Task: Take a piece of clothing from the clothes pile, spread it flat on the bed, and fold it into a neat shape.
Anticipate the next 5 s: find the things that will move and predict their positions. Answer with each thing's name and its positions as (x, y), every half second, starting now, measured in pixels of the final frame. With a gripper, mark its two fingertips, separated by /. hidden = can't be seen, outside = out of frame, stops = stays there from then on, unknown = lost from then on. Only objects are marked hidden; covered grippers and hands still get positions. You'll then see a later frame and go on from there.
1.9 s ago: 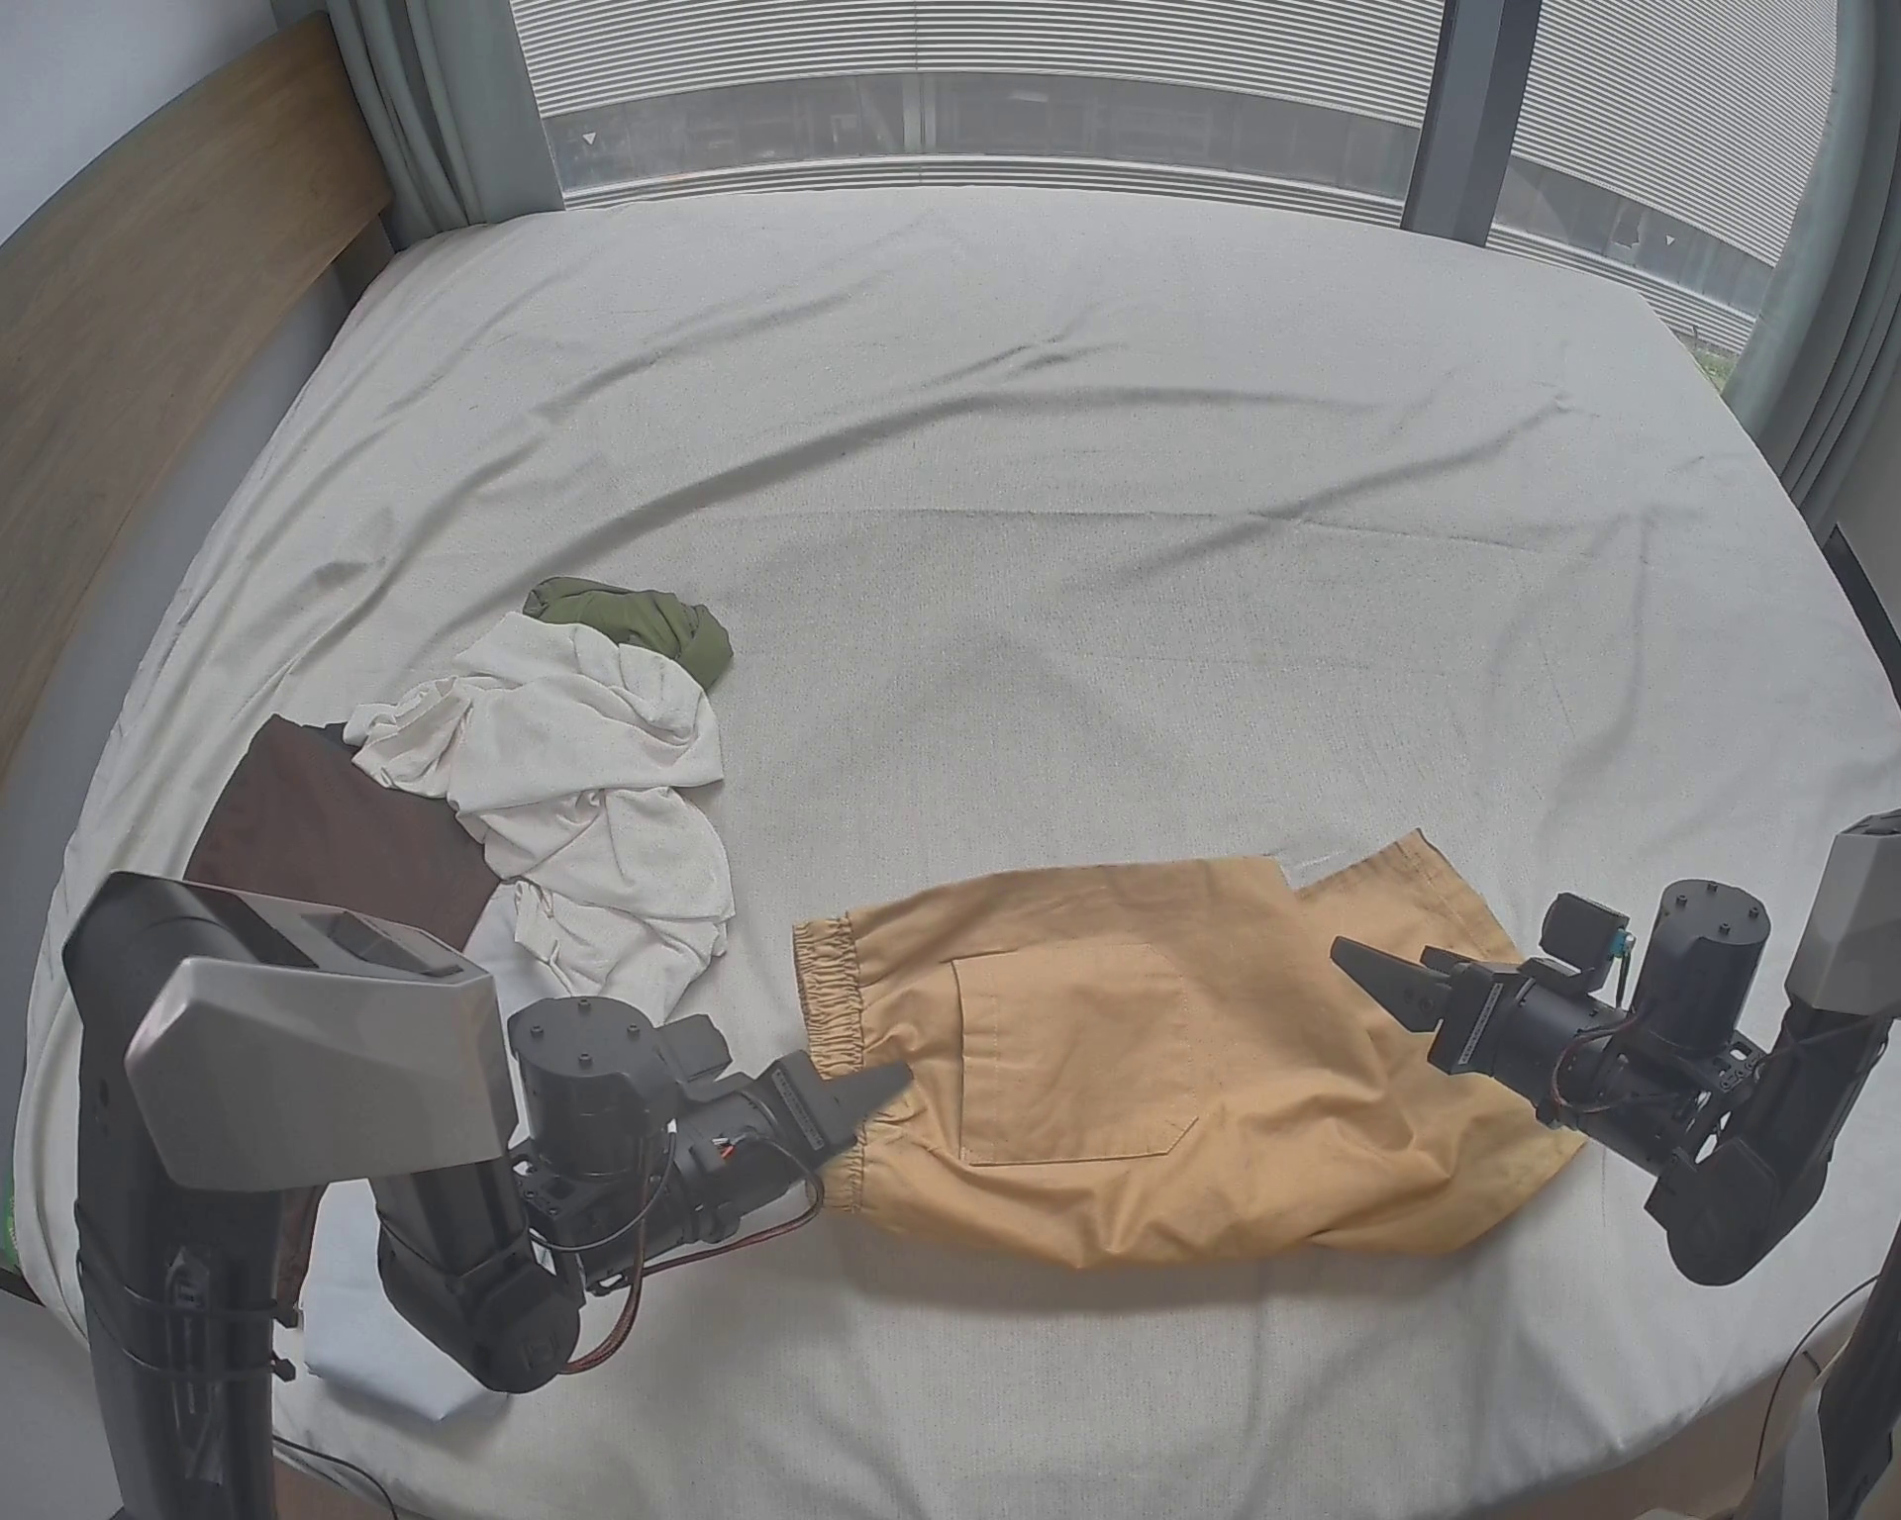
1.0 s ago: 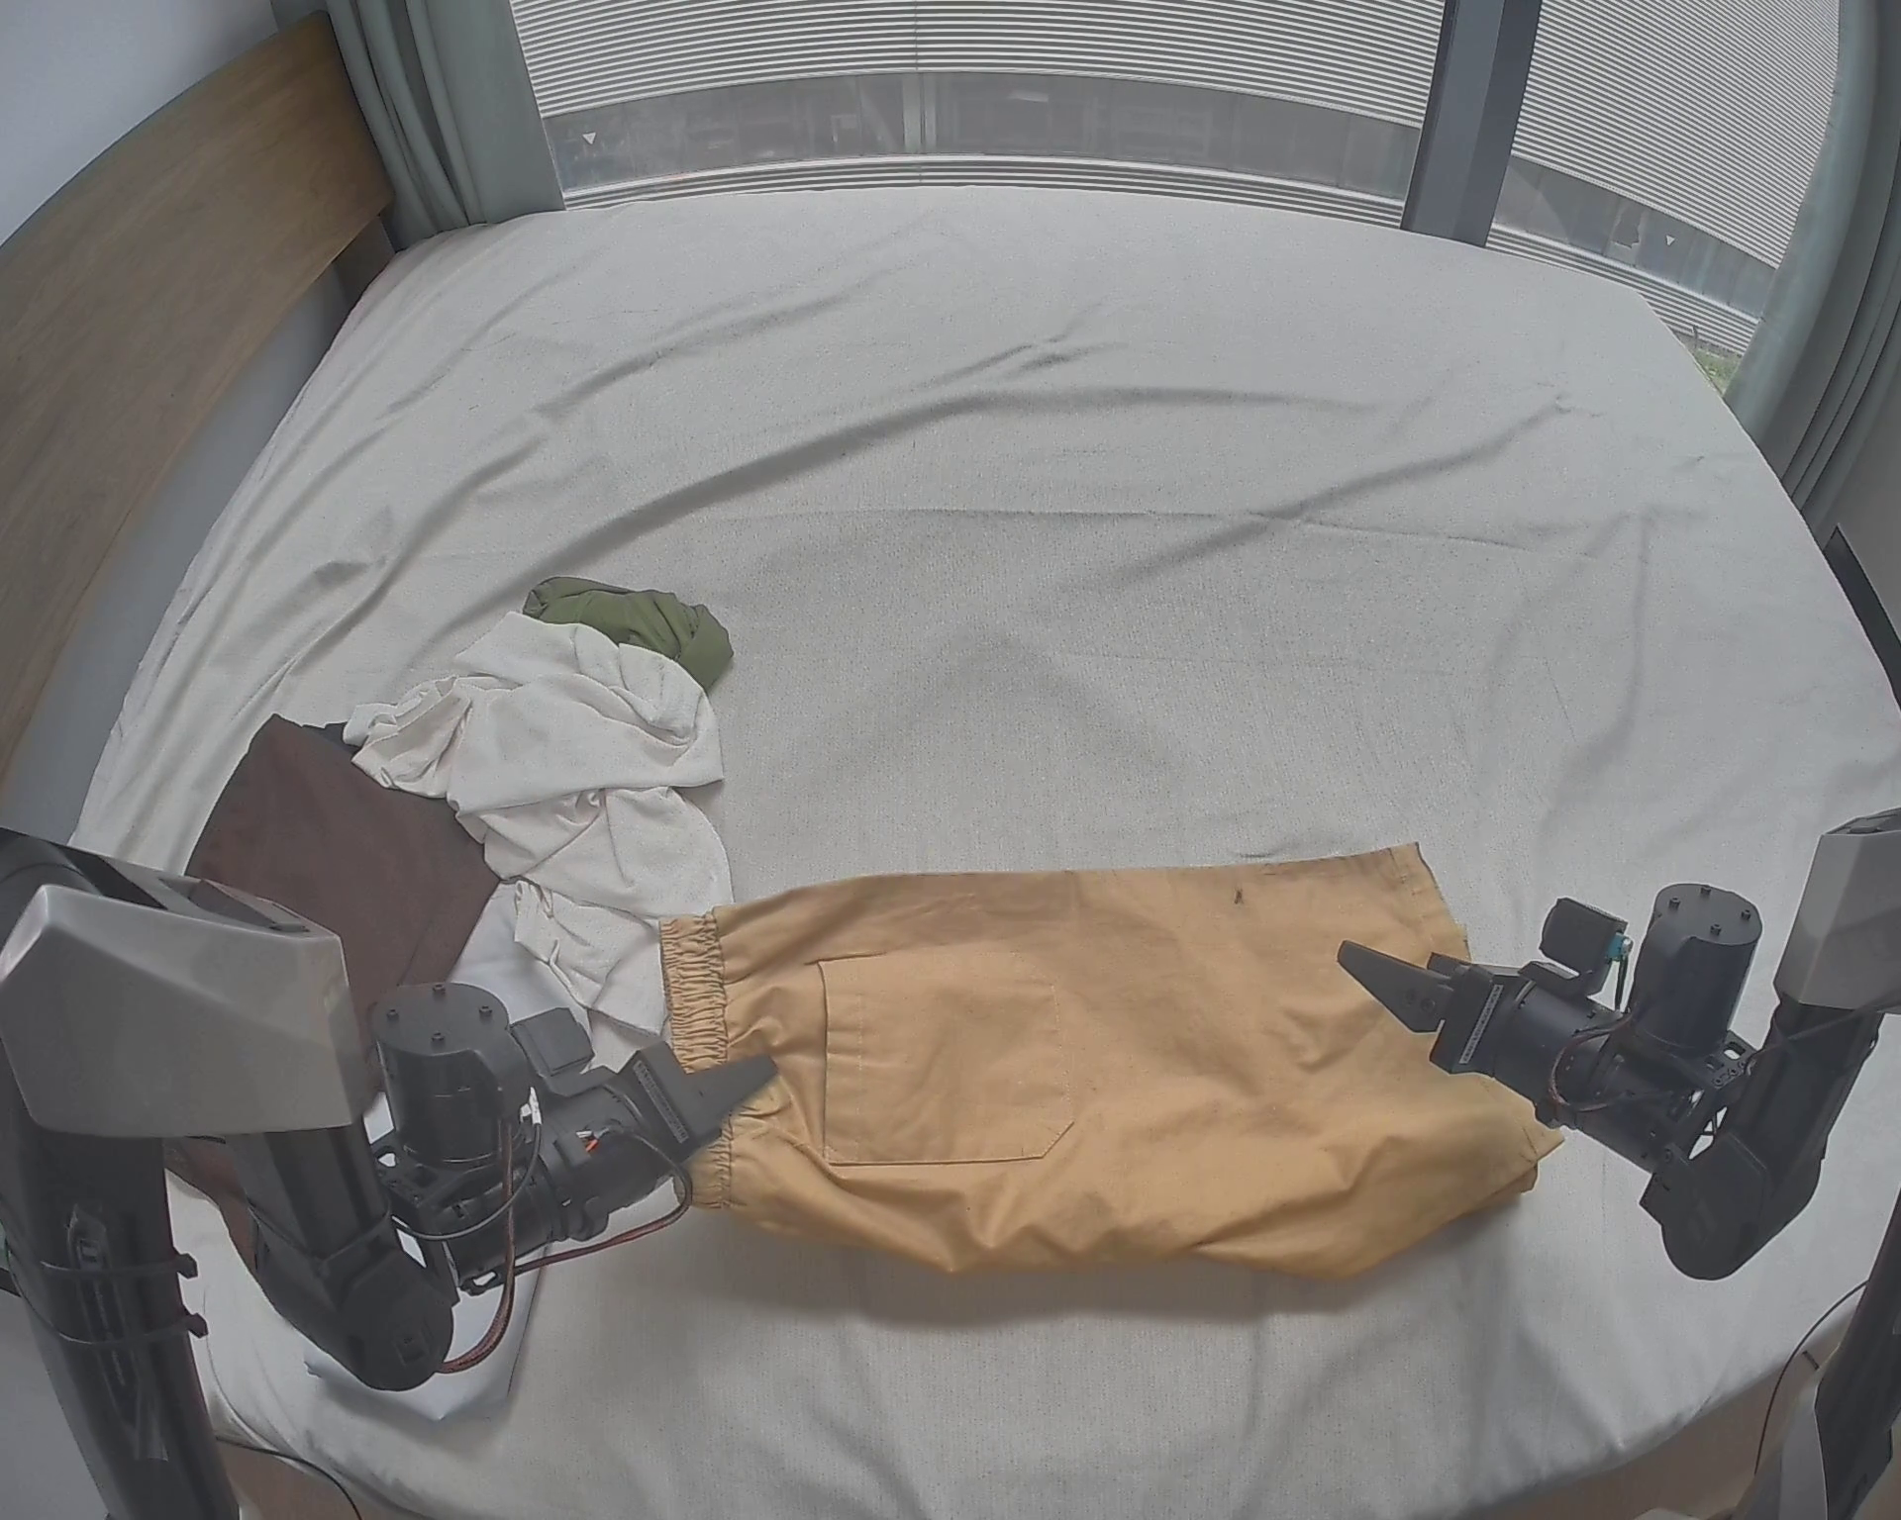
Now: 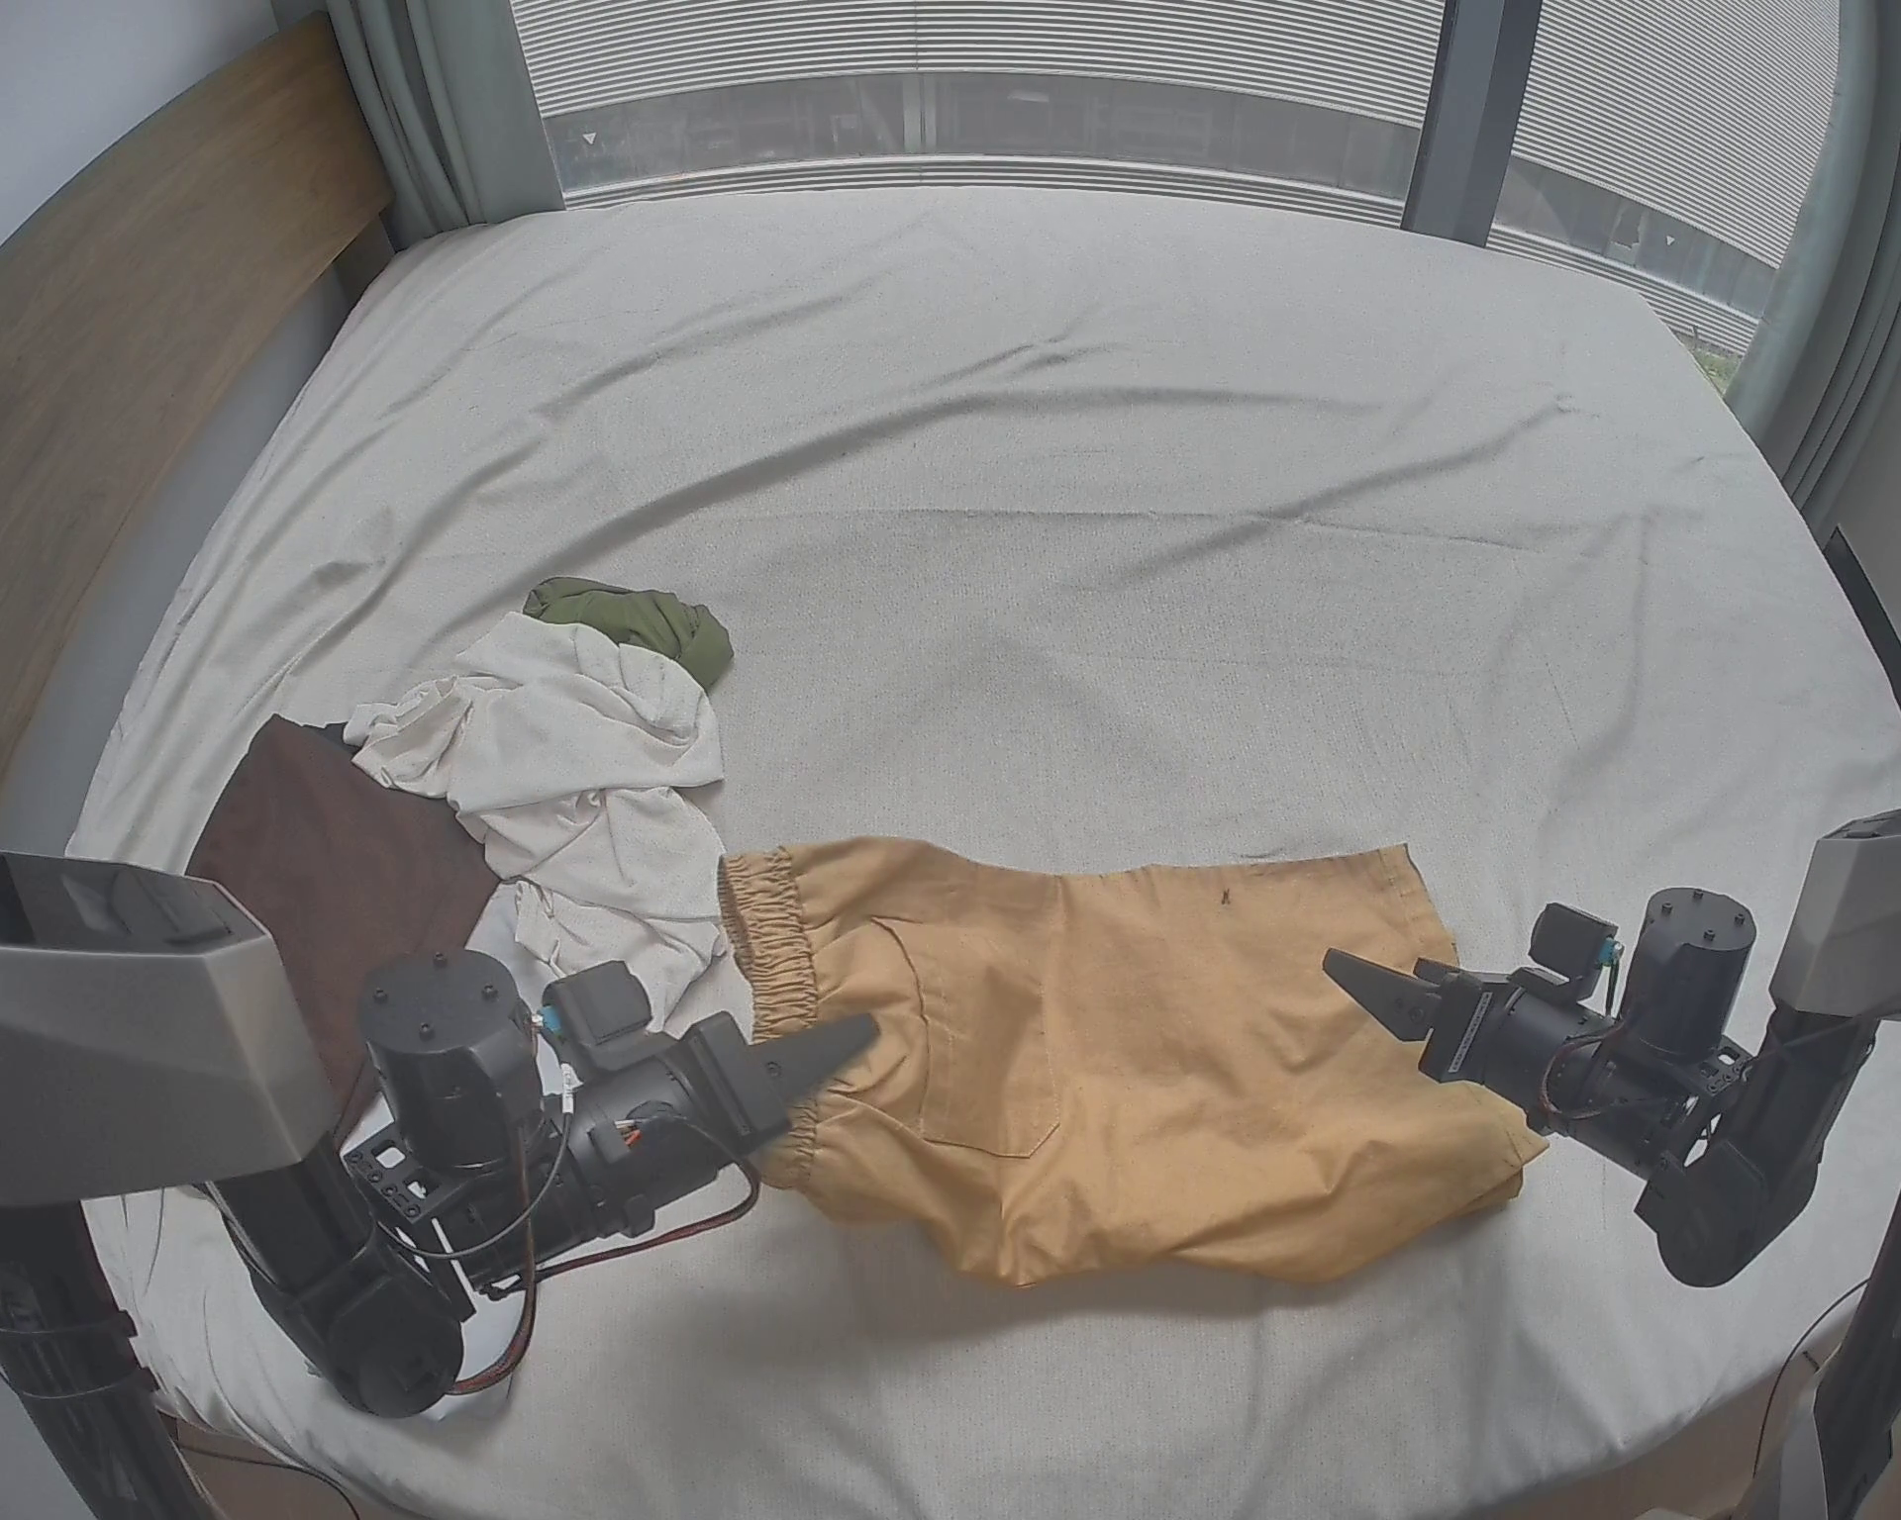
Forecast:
tan shorts: (1144, 1060) (1215, 1048) (1268, 1054) (1298, 1054) (1315, 1059) stops
robot's left gripper: (878, 1028)/(889, 1021) (1040, 990)/(1053, 984) (1158, 1016)/(1173, 1010) (1270, 984)/(1286, 978) (1348, 1002)/(1364, 996) (1312, 1020)/(1400, 988) (1215, 1029)/(1348, 991) (1028, 992)/(1165, 955) (748, 972)/(871, 973) (601, 984)/(724, 1064) (577, 1043)/(690, 1154)
robot's right gripper: (1335, 949)/(1423, 957) (1347, 923)/(1434, 933) (1376, 880)/(1461, 893) (1405, 835)/(1487, 852) (1413, 812)/(1494, 832) (1419, 798)/(1500, 819) (1425, 793)/(1505, 815) (1414, 811)/(1495, 831) (1391, 843)/(1474, 857) (1392, 878)/(1476, 891) (1439, 924)/(1528, 926)

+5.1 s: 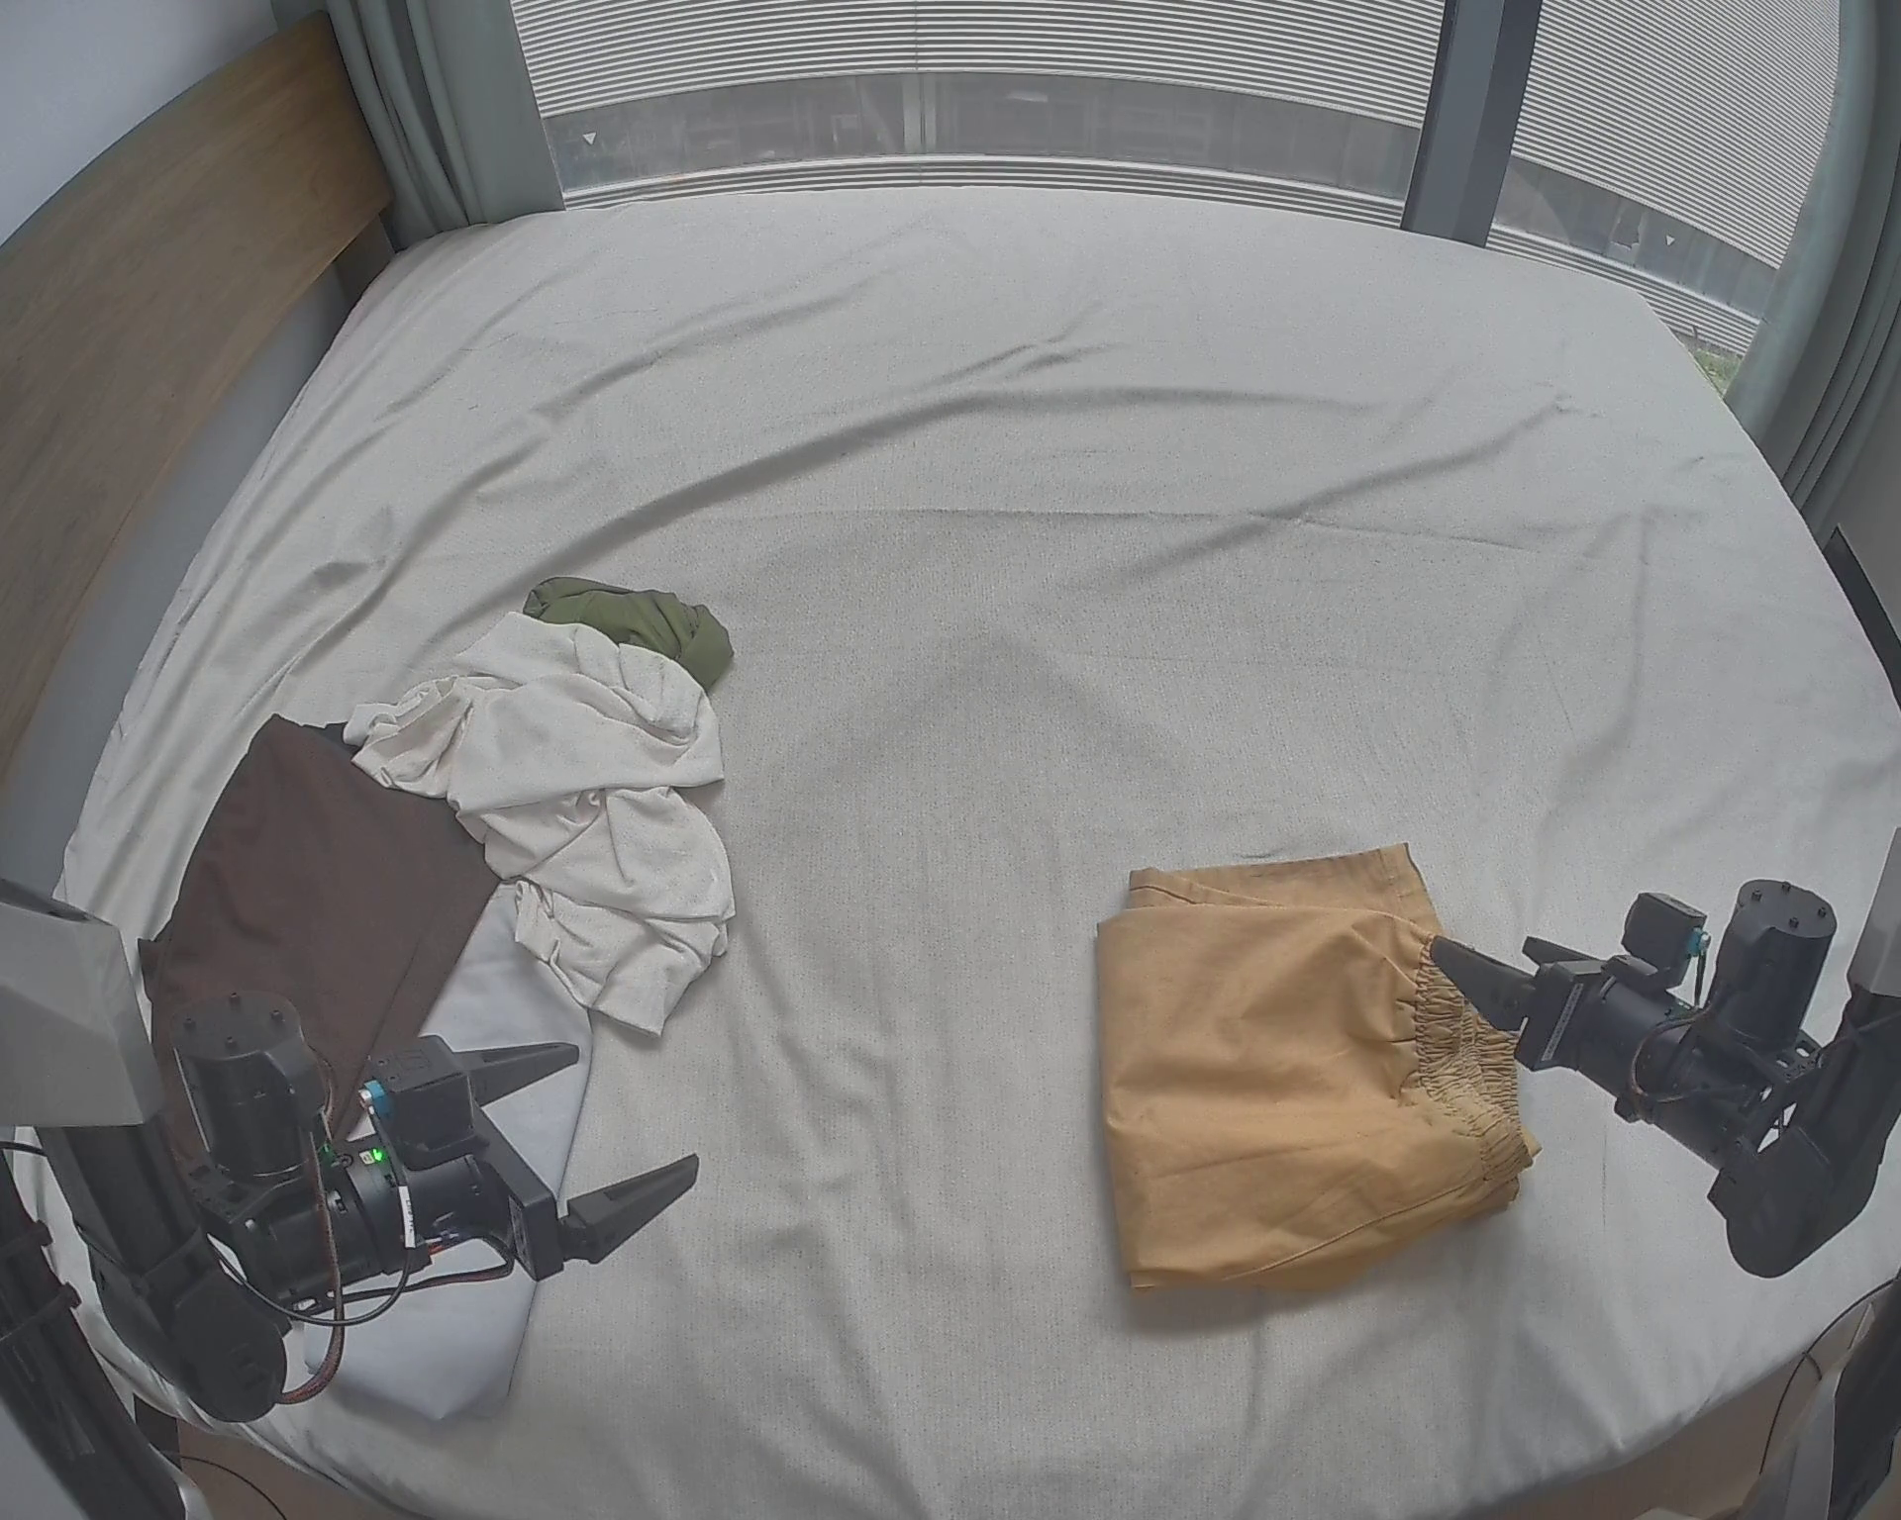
tan shorts: (1307, 1069) (1307, 1069) (1307, 1069) (1307, 1069) (1307, 1069) (1297, 1069) (1290, 1064) (1279, 1043) (1262, 968) (1239, 900) (1212, 819)
robot's left gripper: (576, 1056)/(689, 1165) (581, 1084)/(692, 1192) (586, 1096)/(697, 1206) (590, 1104)/(700, 1215) (594, 1108)/(704, 1220) (587, 1107)/(697, 1219) (581, 1097)/(693, 1210) (589, 1099)/(701, 1215) (601, 1110)/(712, 1228) (616, 1125)/(727, 1245) (616, 1124)/(727, 1244)
robot's right gripper: (1445, 946)/(1536, 945) (1440, 1065)/(1533, 1058) (1413, 1145)/(1502, 1134) (1382, 1164)/(1457, 1172) (1394, 1148)/(1436, 1154) (1383, 1153)/(1399, 1153) (1376, 1112)/(1392, 1111) (1354, 1044)/(1369, 1042) (1325, 929)/(1339, 926) (1306, 834)/(1318, 831) (1272, 744)/(1285, 745)

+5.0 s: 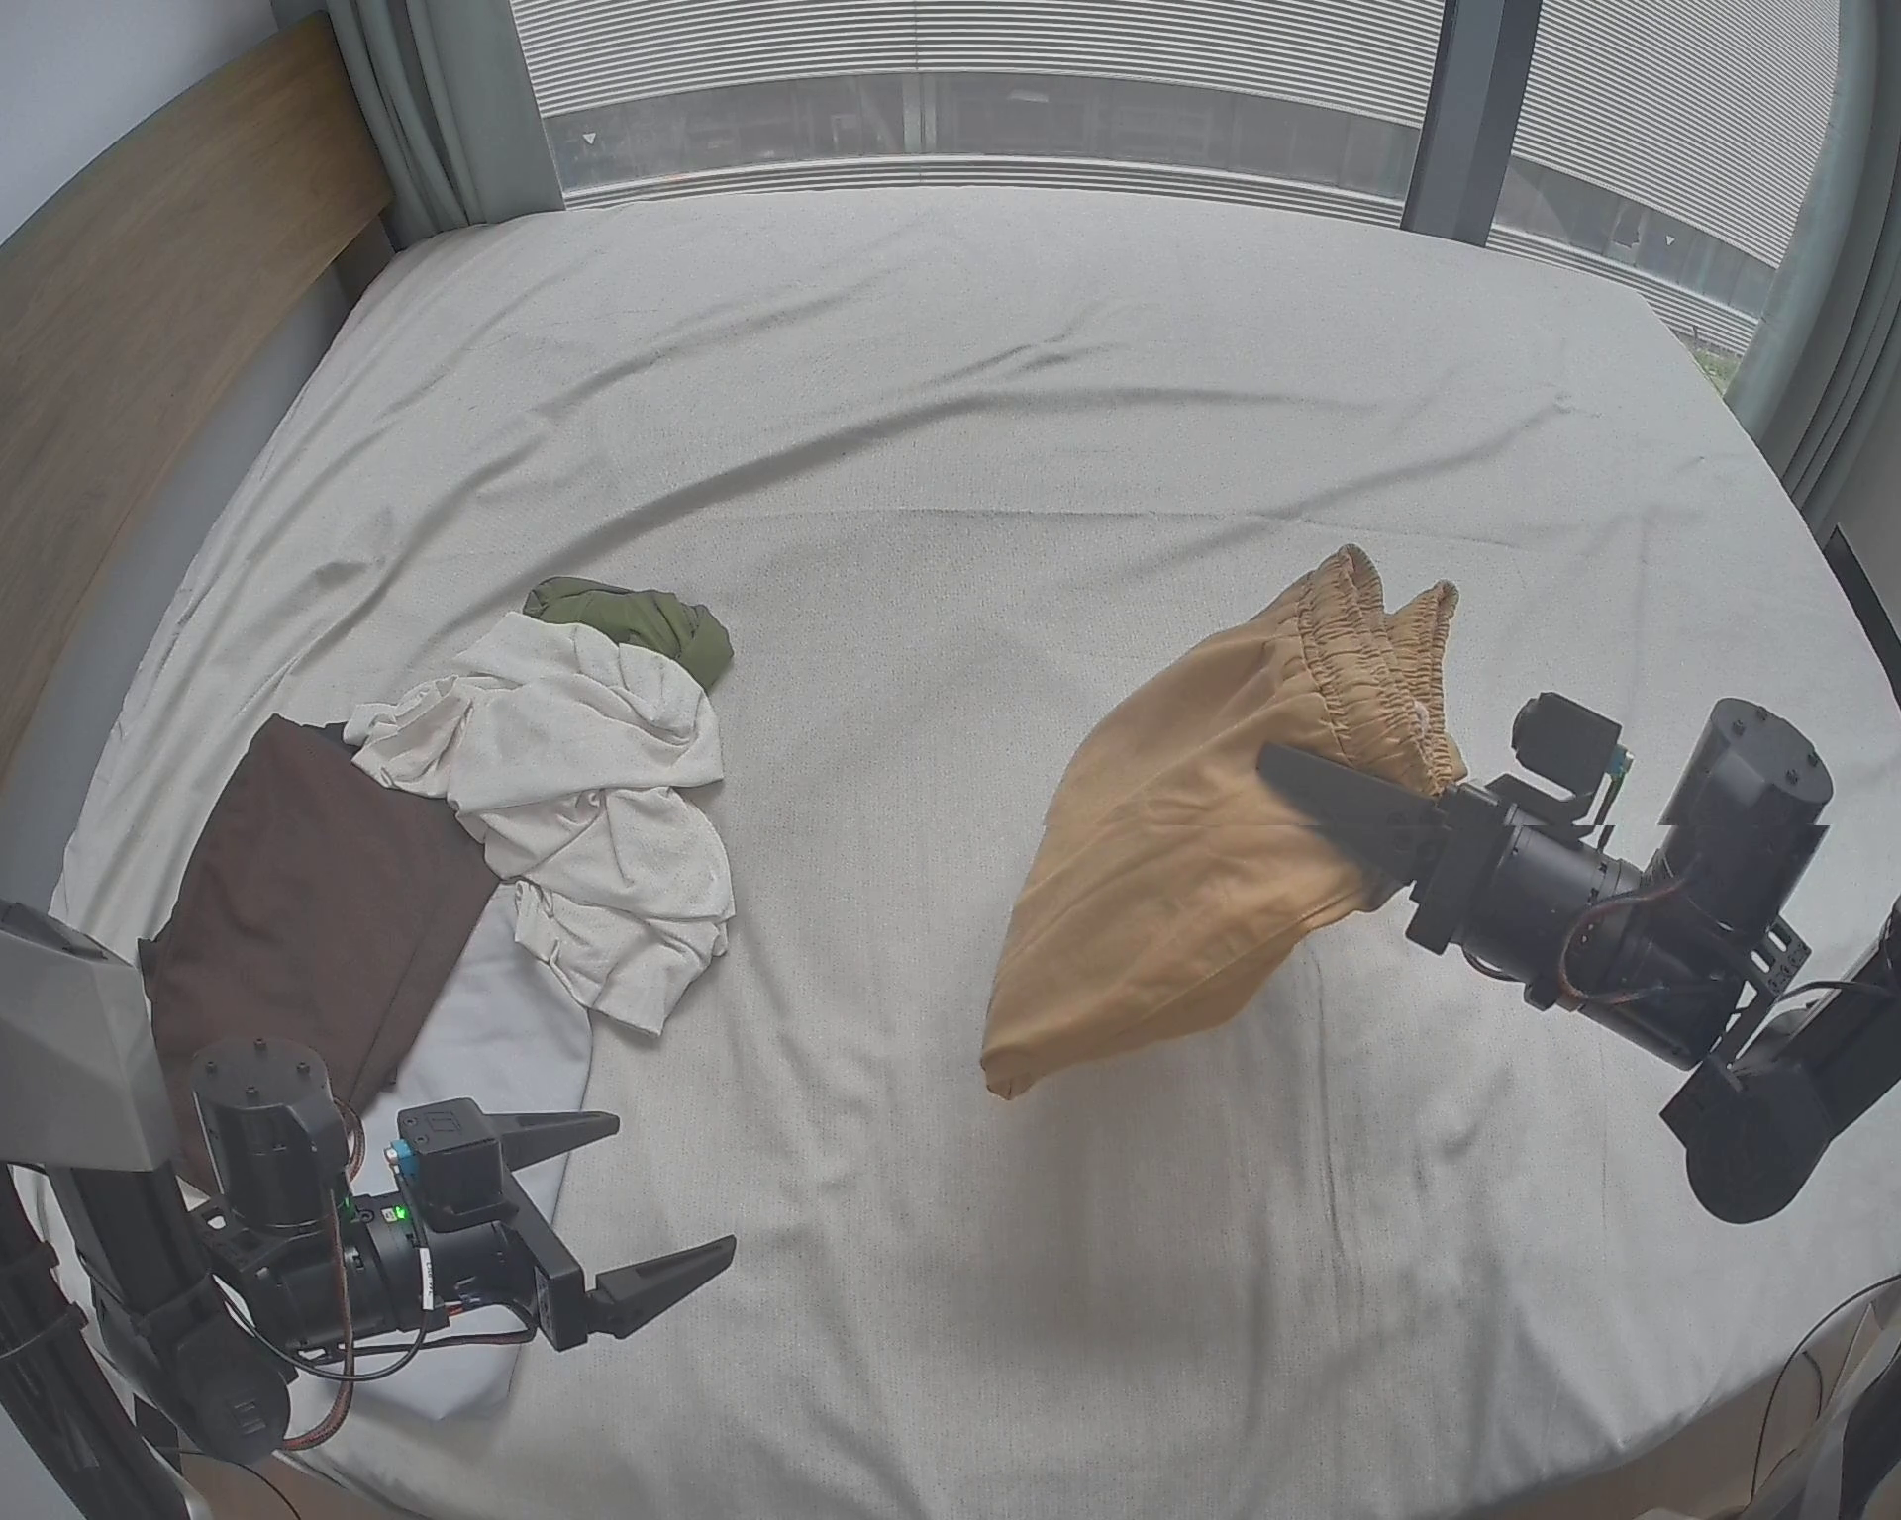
tan shorts: (1212, 819) (1180, 752) (1134, 671) (1074, 593) (1029, 594) (1038, 658) (1064, 704) stops
robot's left gripper: (616, 1124)/(727, 1244) (617, 1123)/(727, 1244) (617, 1125)/(727, 1245) (617, 1128)/(727, 1247) (618, 1129)/(728, 1247) (618, 1129)/(728, 1247) (620, 1130)/(730, 1244) (624, 1109)/(733, 1227) (593, 1037)/(710, 1169) (489, 942)/(613, 1071) (407, 972)/(529, 1082)
robot's right gripper: (1272, 744)/(1285, 745) (1235, 657)/(1250, 661) (1169, 577)/(1186, 584) (1103, 497)/(1120, 505) (1054, 466)/(1072, 474) (1102, 699)/(1119, 703) (1136, 732)/(1191, 740) (1177, 792)/(1265, 797) (1345, 815)/(1429, 799) (1510, 833)/(1574, 794) (1626, 912)/(1671, 848)

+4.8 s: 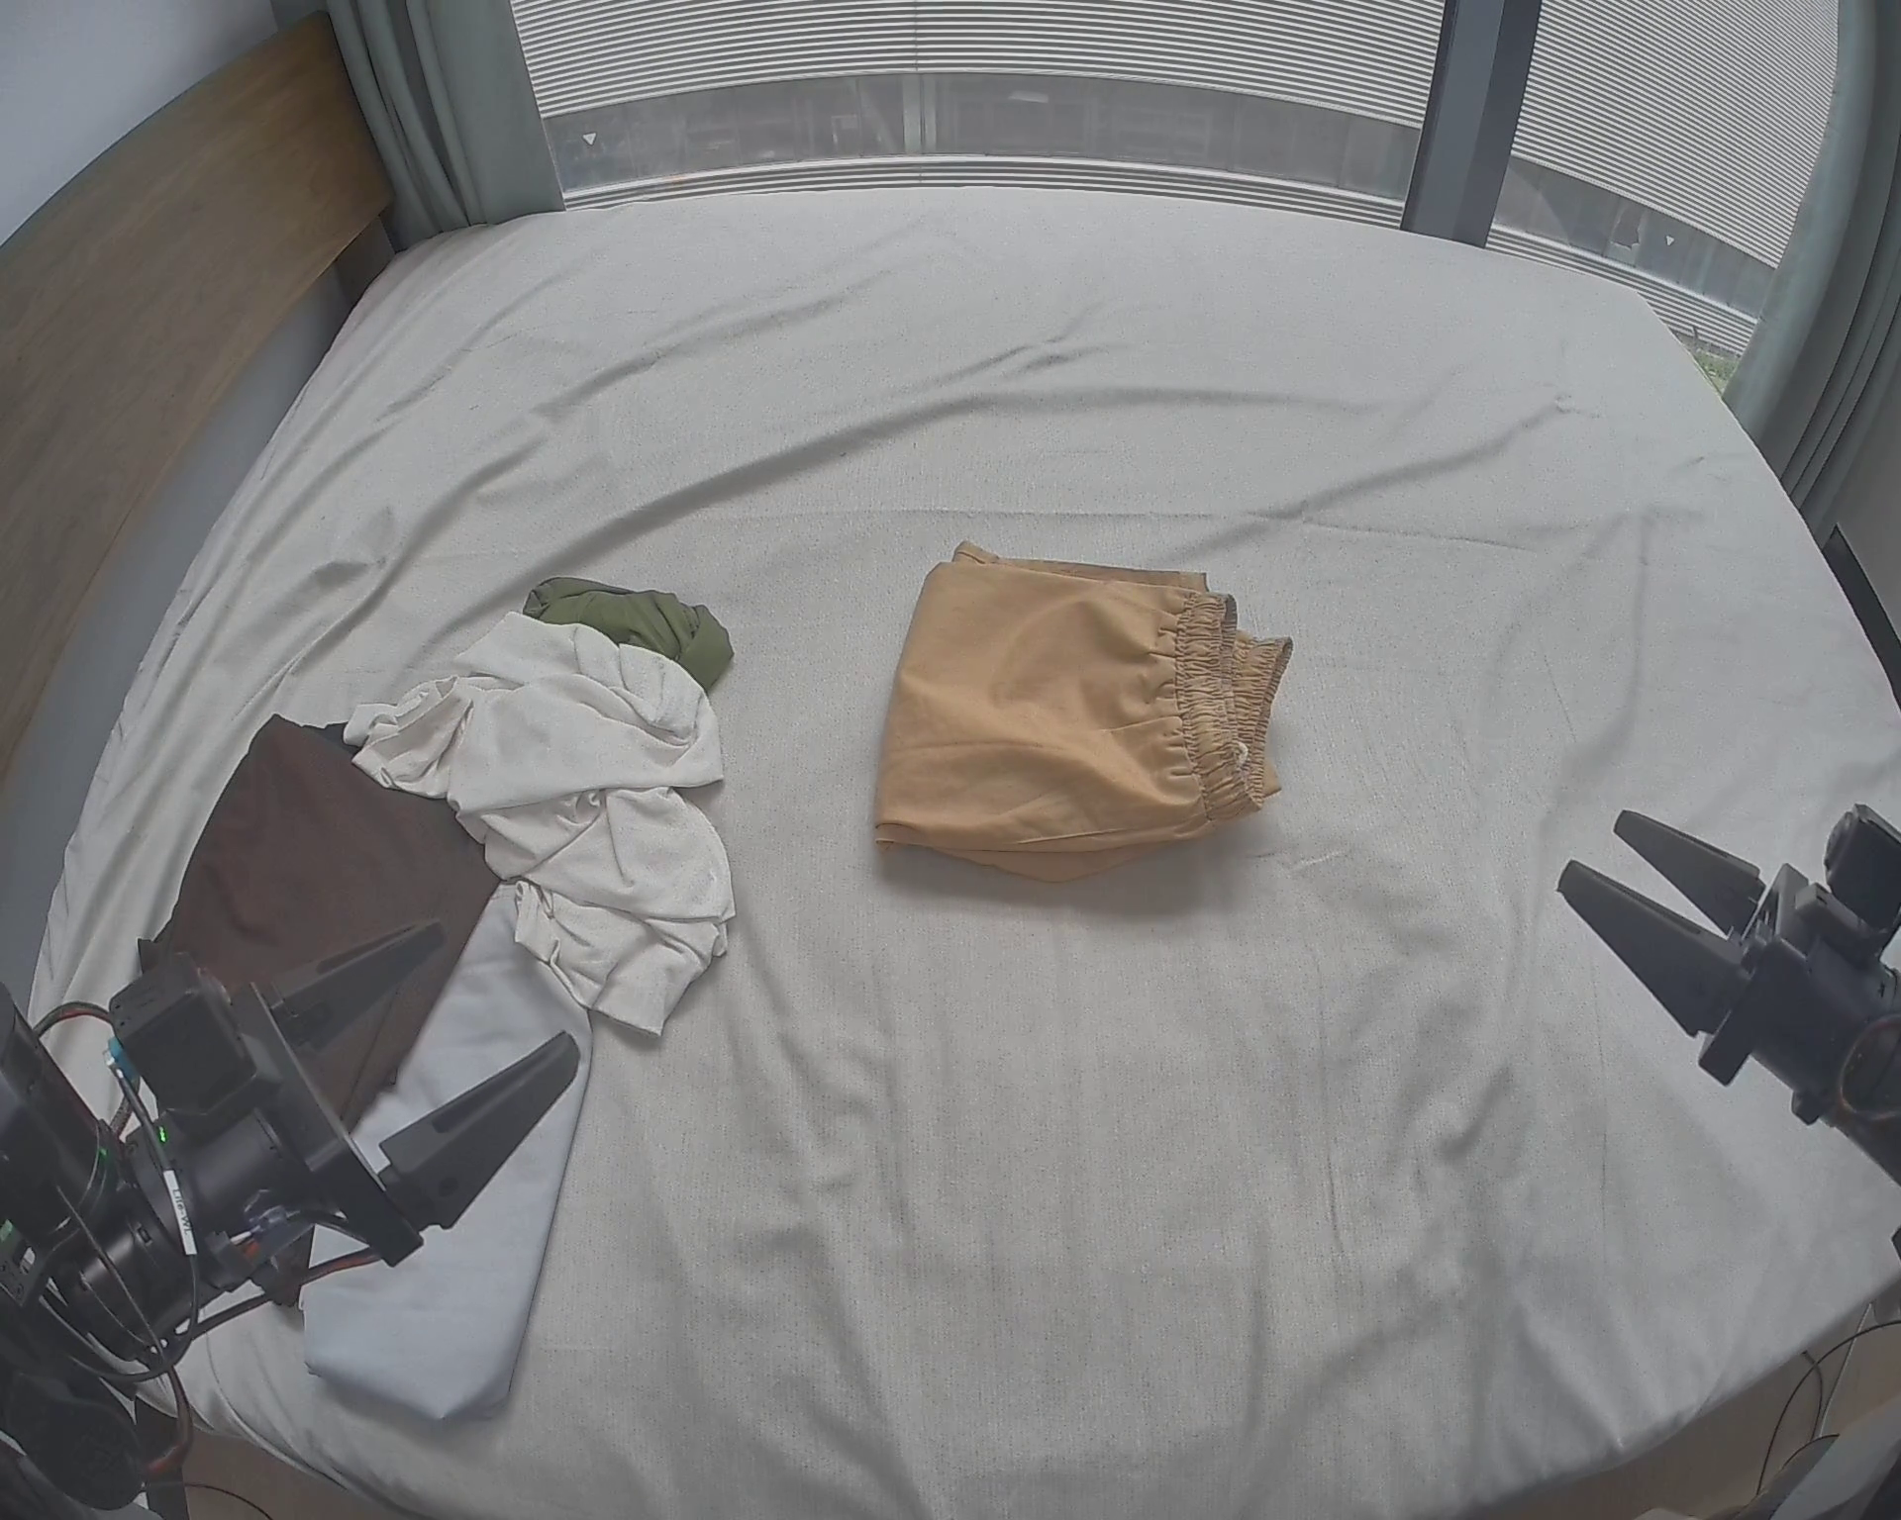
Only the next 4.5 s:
robot's left gripper: (431, 939)/(557, 1054) (363, 1124)/(479, 1244) (262, 1258)/(370, 1413) (152, 1268)/(266, 1401) (98, 1271)/(235, 1358) stops
robot's right gripper: (1591, 875)/(1642, 821) (1687, 985)/(1723, 905) (1774, 1225)/(1807, 1103) (1794, 1330)/(1843, 1189) (1800, 1251)/(1887, 1169) (1805, 1238)/(1895, 1178) (1822, 1220)/outside (1801, 1256)/(1896, 1198) (1792, 1268)/(1891, 1198) (1791, 1269)/(1890, 1199)

